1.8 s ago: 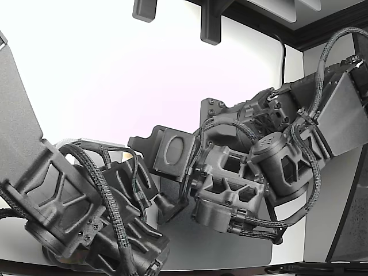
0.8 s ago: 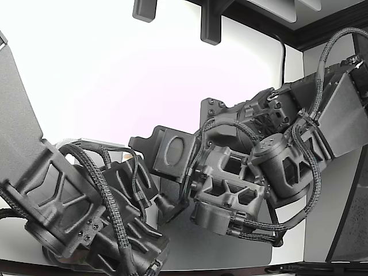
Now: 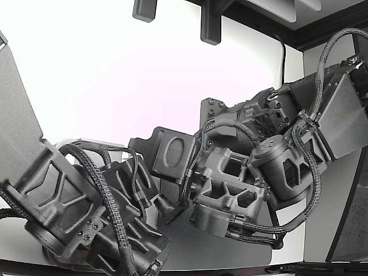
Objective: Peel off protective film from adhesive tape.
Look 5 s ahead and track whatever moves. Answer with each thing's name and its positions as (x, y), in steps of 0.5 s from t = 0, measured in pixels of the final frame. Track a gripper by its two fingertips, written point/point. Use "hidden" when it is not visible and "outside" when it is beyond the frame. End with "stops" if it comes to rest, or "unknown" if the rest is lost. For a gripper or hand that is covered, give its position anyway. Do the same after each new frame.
small white protective film strip: (129, 152) (129, 152) (129, 153) (128, 154) (128, 154) (129, 154) (129, 154) (129, 154) (128, 154) (130, 153) (145, 146)
right gripper: (129, 143)/(131, 146) (129, 144)/(131, 147) (129, 145)/(130, 148) (128, 145)/(130, 148) (127, 145)/(129, 148) (129, 146)/(131, 149) (130, 146)/(132, 149) (129, 146)/(131, 149) (128, 146)/(130, 148) (130, 144)/(131, 147) (145, 136)/(147, 139)

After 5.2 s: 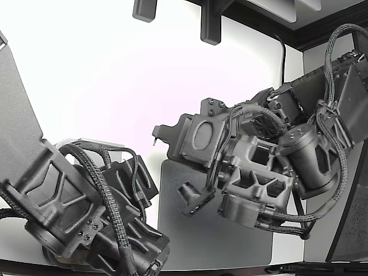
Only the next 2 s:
small white protective film strip: (155, 142) (178, 126) (175, 117) (172, 109) (170, 102)
right gripper: (154, 131)/(156, 135) (177, 109)/(178, 119) (176, 97)/(175, 113) (174, 85)/(172, 107) (173, 75)/(170, 102)

